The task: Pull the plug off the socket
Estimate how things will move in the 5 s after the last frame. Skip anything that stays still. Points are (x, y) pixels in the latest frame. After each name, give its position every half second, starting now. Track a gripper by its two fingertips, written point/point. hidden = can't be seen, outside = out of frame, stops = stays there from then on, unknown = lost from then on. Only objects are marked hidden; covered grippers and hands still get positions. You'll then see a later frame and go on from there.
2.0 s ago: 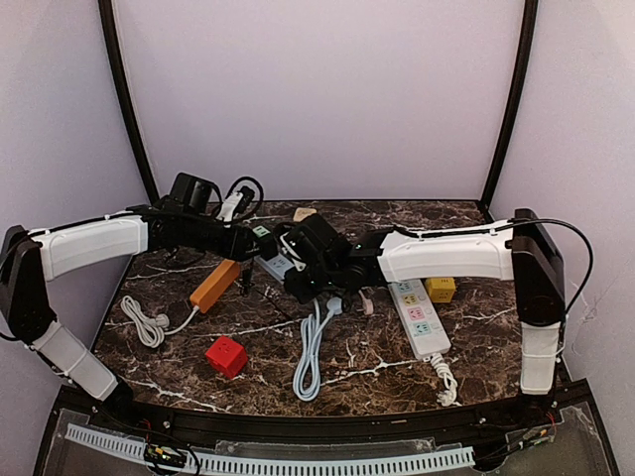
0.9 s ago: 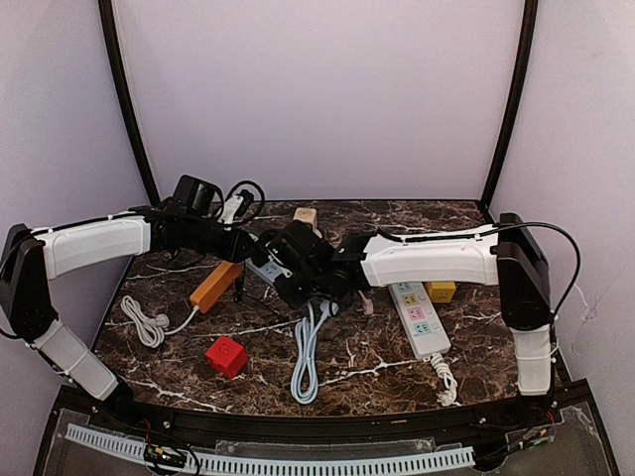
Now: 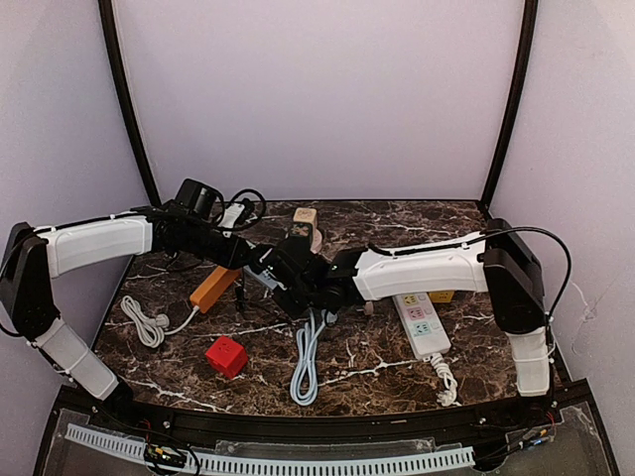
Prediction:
light blue power strip: (277, 285) (275, 281) (276, 283) (277, 287) (277, 283) (277, 281) (279, 286) (281, 288) (283, 294) (283, 301) (281, 293)
mint green plug: (254, 252) (253, 248) (254, 251) (254, 254) (255, 250) (255, 248) (255, 253) (255, 256) (255, 265) (256, 274) (257, 264)
black power adapter: (261, 261) (260, 258) (261, 260) (261, 263) (262, 259) (263, 258) (263, 262) (265, 265) (269, 273) (270, 280) (272, 270)
robot's left gripper: (250, 258)/(255, 259) (252, 254)/(257, 256) (253, 252)/(258, 254) (250, 259)/(255, 261) (254, 253)/(259, 255) (256, 249)/(260, 251) (253, 258)/(258, 260) (253, 260)/(258, 262) (252, 238)/(266, 250) (254, 245)/(263, 262) (254, 245)/(257, 256)
robot's right gripper: (282, 295)/(292, 285) (282, 293)/(294, 285) (282, 292)/(294, 285) (283, 299)/(293, 289) (286, 292)/(298, 284) (286, 290)/(298, 283) (287, 299)/(297, 290) (288, 299)/(299, 289) (301, 311)/(310, 302) (309, 311)/(315, 302) (311, 304)/(316, 296)

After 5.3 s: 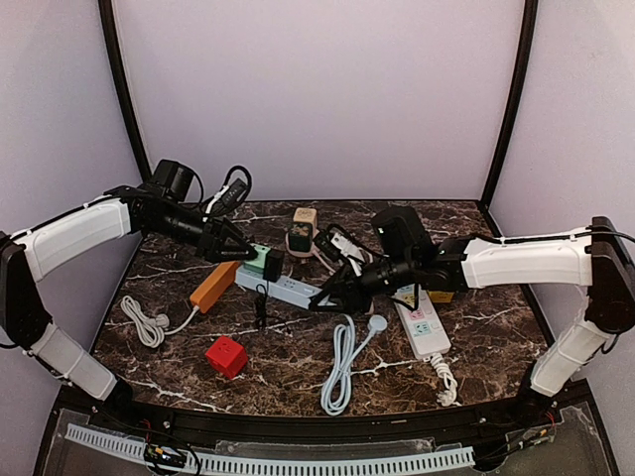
light blue power strip: (280, 289) (281, 292) (283, 299) (283, 303) (282, 304) (282, 304) (284, 301) (285, 298) (287, 295) stops
mint green plug: (258, 258) (261, 260) (266, 264) (269, 266) (268, 267) (268, 267) (270, 264) (271, 261) (273, 257) stops
black power adapter: (273, 265) (275, 268) (280, 275) (283, 279) (283, 281) (283, 281) (284, 277) (285, 274) (287, 271) stops
robot's left gripper: (254, 247)/(255, 255) (256, 251)/(256, 253) (266, 257)/(265, 259) (269, 257)/(268, 259) (268, 256)/(267, 258) (267, 260)/(266, 262) (268, 255)/(267, 258) (268, 253)/(268, 256) (269, 249)/(269, 251) stops
robot's right gripper: (313, 303)/(318, 295) (311, 304)/(315, 297) (293, 307)/(300, 294) (289, 311)/(295, 298) (287, 314)/(291, 306) (289, 317)/(295, 306) (291, 310)/(297, 302) (292, 307)/(297, 301) (294, 305)/(302, 294) stops

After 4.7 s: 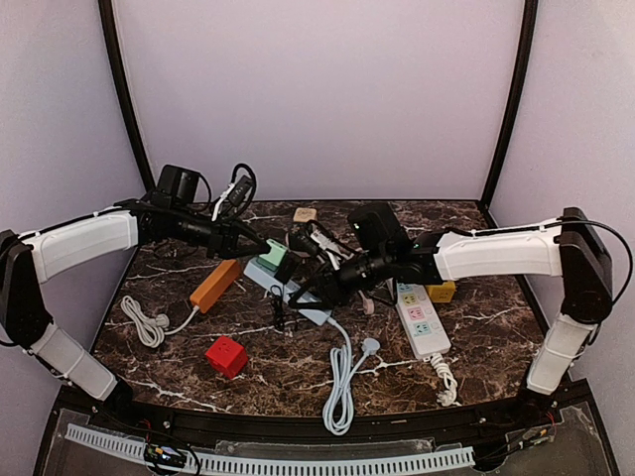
light blue power strip: (288, 292) (289, 293) (308, 296) (311, 304) (303, 307) (301, 311) (301, 317) (309, 308) (318, 290) (321, 286) (324, 285)
mint green plug: (273, 254) (275, 256) (294, 262) (296, 269) (287, 267) (283, 270) (281, 275) (274, 261) (255, 269) (256, 284) (268, 290)
black power adapter: (287, 267) (288, 270) (306, 274) (309, 281) (301, 280) (299, 285) (298, 293) (307, 284) (318, 271) (321, 268) (323, 268)
robot's left gripper: (267, 246)/(266, 248) (266, 247)/(266, 249) (261, 243)/(261, 243) (265, 247)/(264, 252) (277, 267)/(276, 273) (281, 276)/(281, 278) (281, 273)/(280, 275) (274, 259)/(275, 261) (254, 267)/(258, 267) (250, 282)/(260, 281) (241, 275)/(263, 272)
robot's right gripper: (295, 300)/(301, 294) (294, 302)/(301, 294) (316, 310)/(325, 301) (314, 315)/(321, 306) (307, 316)/(312, 307) (302, 325)/(307, 316) (303, 328)/(309, 321) (310, 319)/(318, 312) (320, 300)/(331, 291) (322, 298)/(333, 289) (327, 298)/(338, 288)

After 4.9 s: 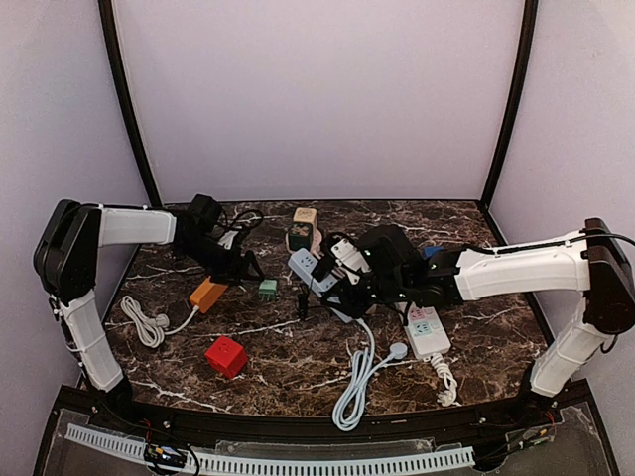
light blue power strip: (323, 286) (324, 284) (325, 283) (325, 283) (322, 285) (320, 283) (308, 273) (295, 262) (294, 261) stops
black power adapter: (323, 268) (323, 269) (322, 270) (321, 270) (316, 274) (315, 274) (304, 269) (293, 264) (292, 263) stops
robot's left gripper: (241, 281)/(263, 278) (283, 255)/(290, 253) (290, 275)/(298, 272) (296, 279)/(299, 277) (297, 280)/(299, 278) (293, 277)/(295, 277) (271, 256)/(276, 258) stops
robot's right gripper: (325, 298)/(337, 288) (331, 299)/(341, 286) (328, 297)/(338, 283) (327, 297)/(337, 283) (326, 299)/(334, 284) (323, 299)/(345, 270) (319, 272)/(351, 260) (287, 268)/(310, 270) (289, 262)/(304, 264) (291, 259)/(298, 261) (291, 259)/(299, 260)

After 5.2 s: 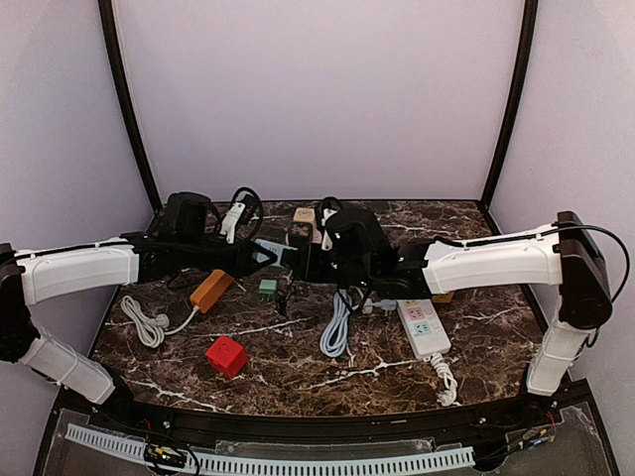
light blue power strip: (292, 257) (293, 248) (290, 248) (289, 249) (293, 249) (290, 247) (282, 246) (272, 241) (258, 253) (247, 279) (248, 293)
black power adapter: (291, 259) (292, 252) (292, 252) (293, 253) (295, 254) (293, 252) (306, 252) (328, 255) (342, 273) (350, 298) (352, 308)
robot's left gripper: (269, 255)/(274, 257) (268, 247)/(274, 251) (270, 248)/(275, 251) (270, 248)/(274, 250) (273, 250)/(279, 255) (270, 247)/(276, 252) (258, 244)/(263, 247) (252, 242)/(257, 243) (245, 241)/(250, 241) (227, 288)/(232, 285) (212, 306)/(227, 299)
robot's right gripper: (292, 258)/(299, 259) (293, 251)/(300, 253) (294, 252)/(301, 253) (294, 251)/(302, 252) (298, 255)/(306, 256) (297, 254)/(305, 256) (313, 253)/(321, 255) (323, 255)/(331, 256) (340, 279)/(347, 279) (350, 300)/(357, 300) (347, 303)/(375, 304)

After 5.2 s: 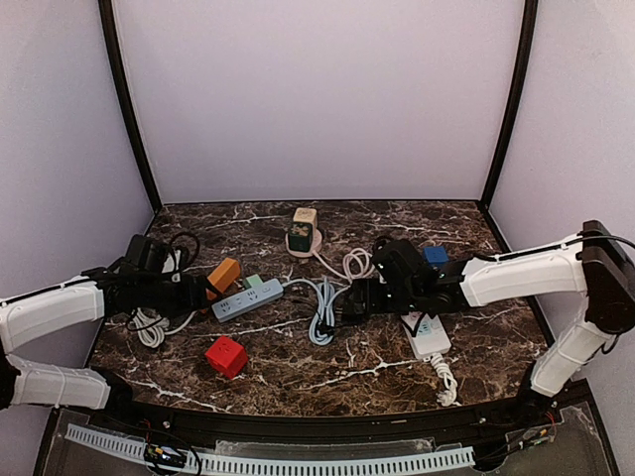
light blue power strip: (248, 299) (248, 299) (248, 299) (248, 299) (248, 299) (248, 299) (249, 306) (250, 317) stops
black power adapter: (353, 312) (352, 314) (352, 314) (352, 314) (352, 314) (352, 314) (353, 328) (355, 353) (355, 362) stops
round pink socket: (304, 243) (304, 243) (304, 243) (304, 243) (303, 244) (297, 243) (291, 266) (291, 304) (291, 318) stops
dark green cube adapter: (300, 237) (300, 237) (300, 237) (300, 237) (299, 237) (290, 235) (281, 256) (279, 290) (279, 304) stops
beige cube adapter: (305, 219) (305, 219) (305, 219) (305, 219) (305, 220) (299, 217) (296, 238) (298, 276) (299, 291) stops
robot's left gripper: (196, 304)/(221, 295) (205, 250)/(233, 244) (271, 227)/(305, 225) (286, 230)/(319, 234) (291, 237)/(308, 241) (282, 230)/(299, 236) (264, 272)/(276, 282) (266, 298)/(277, 310) stops
robot's right gripper: (349, 296)/(384, 296) (362, 262)/(400, 260) (366, 264)/(404, 262) (365, 269)/(402, 269) (366, 270)/(401, 272) (371, 264)/(407, 266) (351, 277)/(382, 267) (314, 288)/(345, 277) (303, 300)/(329, 290) (295, 296)/(320, 285) (298, 297)/(313, 290)

